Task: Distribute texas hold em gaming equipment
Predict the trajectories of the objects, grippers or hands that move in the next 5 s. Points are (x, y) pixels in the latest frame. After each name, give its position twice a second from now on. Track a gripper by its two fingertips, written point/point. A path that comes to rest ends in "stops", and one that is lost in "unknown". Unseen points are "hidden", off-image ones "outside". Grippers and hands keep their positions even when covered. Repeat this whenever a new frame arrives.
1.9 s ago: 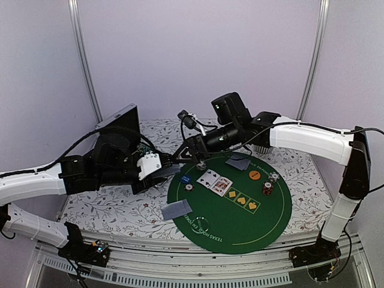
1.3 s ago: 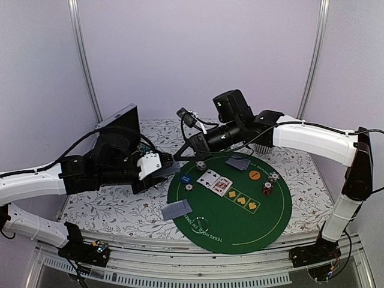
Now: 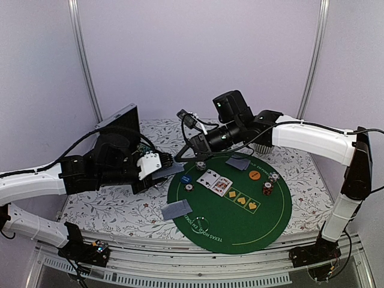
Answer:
three of spades card: (168, 171) (206, 150) (229, 137) hidden (236, 195) (236, 194) (234, 193) (233, 194) stops
robot's right gripper: (176, 160)/(177, 160) (200, 129)/(200, 129) (242, 152)/(243, 152) (244, 186)/(244, 185) (230, 200)/(230, 199) (230, 199)/(230, 198) (226, 197)/(226, 196) (225, 196)/(225, 195) (226, 200)/(227, 199) (220, 201)/(225, 195) (212, 202)/(224, 188)

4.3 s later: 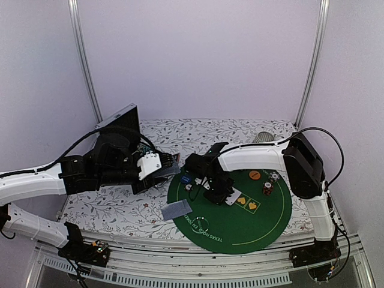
blue-backed card deck: (164, 172) (164, 172) (164, 172) (164, 172) (164, 172) (164, 172) (164, 172) (164, 172) (162, 169) (156, 161) (153, 156)
three of clubs card: (164, 172) (164, 172) (164, 172) (164, 172) (164, 172) (164, 172) (164, 172) (164, 172) (162, 169) (156, 160) (153, 155)
robot's left gripper: (163, 167)/(166, 179) (163, 167)/(166, 179) (163, 167)/(166, 179) (163, 167)/(166, 179) (163, 167)/(166, 179) (163, 166)/(166, 179) (163, 166)/(166, 179) (162, 168)/(166, 180) (161, 166)/(165, 178) (151, 155)/(157, 166) (148, 151)/(154, 162)
robot's right gripper: (222, 199)/(223, 198) (218, 202)/(227, 191) (204, 179)/(223, 162) (170, 159)/(182, 150) (167, 167)/(180, 159) (174, 165)/(184, 159) (164, 166)/(176, 159) (166, 169)/(178, 161) (197, 131)/(213, 123) (200, 146)/(220, 138) (179, 159)/(191, 147)

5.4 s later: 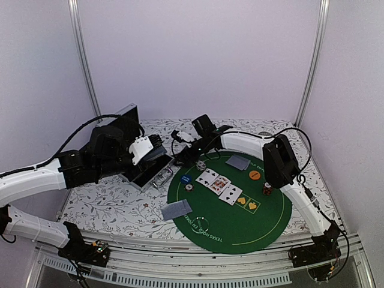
robot's right gripper: (175, 164)/(185, 153) (175, 142)/(175, 142) (173, 152)/(174, 152) (177, 152)/(179, 152) (185, 157)/(187, 156) (177, 159)/(186, 153) (173, 168)/(181, 157) (175, 170)/(181, 159) (174, 168)/(180, 159) (174, 168)/(180, 158) (174, 156)/(180, 146)

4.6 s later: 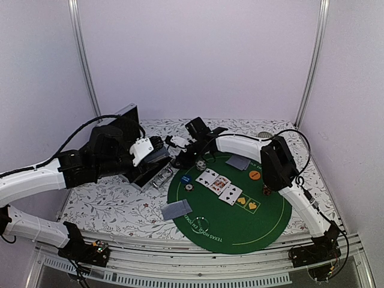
red and black triangular marker: hidden hidden hidden hidden (211, 211) hidden hidden hidden (216, 239) stops
robot's left gripper: (152, 154)/(157, 164) (152, 154)/(157, 164) (151, 153)/(157, 164) (151, 153)/(157, 164) (152, 153)/(157, 164) (152, 153)/(157, 164) (152, 153)/(158, 164) (156, 158)/(161, 169) stops
robot's right gripper: (174, 166)/(180, 157) (174, 153)/(180, 143) (183, 135)/(192, 126) (202, 166)/(212, 155) (205, 242)/(214, 228) (206, 247)/(216, 234) (205, 246)/(221, 225) (195, 168)/(212, 157) (161, 155)/(174, 152) (156, 159)/(170, 157) (164, 157)/(177, 153)

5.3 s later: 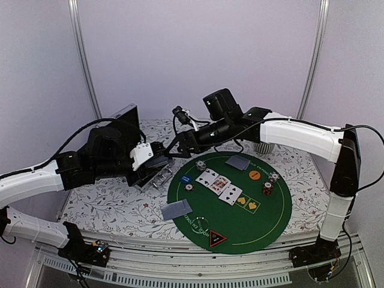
three of clubs card: (157, 161) (157, 161) (157, 161) (157, 161) (158, 160) (158, 159) (160, 157) (164, 153) (167, 150) (176, 163) (174, 205)
robot's right gripper: (165, 154)/(178, 151) (160, 158)/(173, 155) (166, 155)/(180, 151) (171, 146)/(177, 144) (164, 152)/(169, 151) (166, 151)/(166, 151) (170, 146)/(170, 146) (170, 147)/(171, 147) (176, 139)/(176, 139) (195, 129)/(195, 129) (221, 148)/(221, 148)

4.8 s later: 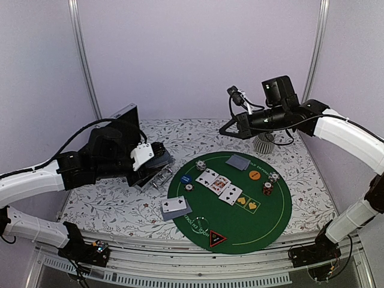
blue-backed card deck: (157, 161) (157, 161) (155, 159) (153, 156) stops
three of clubs card: (174, 205) (174, 205) (174, 205) (174, 205) hidden (178, 200) (178, 199) (178, 199) (178, 199) (177, 199) (175, 192)
robot's left gripper: (157, 159)/(161, 170) (156, 158)/(160, 170) (154, 157)/(158, 168) (151, 152)/(156, 163) stops
robot's right gripper: (220, 133)/(220, 133) (196, 181)/(201, 180) (181, 192)/(193, 192) (162, 206)/(181, 194) (169, 206)/(188, 192) (180, 203)/(199, 189) (189, 194)/(198, 193) (186, 197)/(192, 197) (185, 196)/(190, 197) (187, 197)/(187, 197) (182, 181)/(183, 181)

